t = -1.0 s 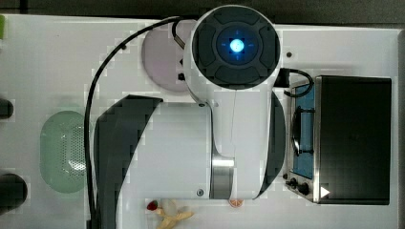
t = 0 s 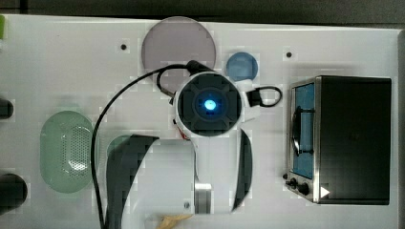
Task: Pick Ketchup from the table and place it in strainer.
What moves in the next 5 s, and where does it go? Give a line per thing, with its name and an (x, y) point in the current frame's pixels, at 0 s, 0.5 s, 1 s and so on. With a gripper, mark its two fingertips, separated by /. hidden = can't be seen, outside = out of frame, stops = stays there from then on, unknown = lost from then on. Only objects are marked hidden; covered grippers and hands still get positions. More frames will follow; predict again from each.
red ketchup bottle: (189, 133) hidden hidden hidden (189, 132) (191, 130) (163, 133) (125, 139) (86, 145) (76, 148) (76, 151)
gripper: (221, 125)/(187, 108) (210, 131)/(180, 130) (206, 123)/(179, 128) (203, 134)/(178, 138) (200, 131)/(184, 134) (205, 128)/(188, 131) (197, 122)/(175, 127) (154, 134)/(131, 138) (96, 147)/(73, 149) (73, 153)/(51, 152) (85, 155)/(57, 152)

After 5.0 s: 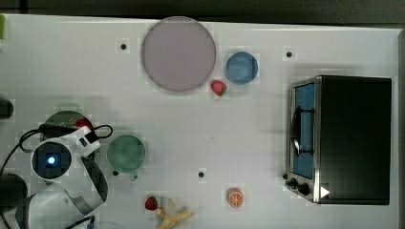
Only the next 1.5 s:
gripper: (85, 155)/(57, 152) (87, 144)/(54, 139) (142, 124)/(110, 109) (214, 140)/(185, 109)

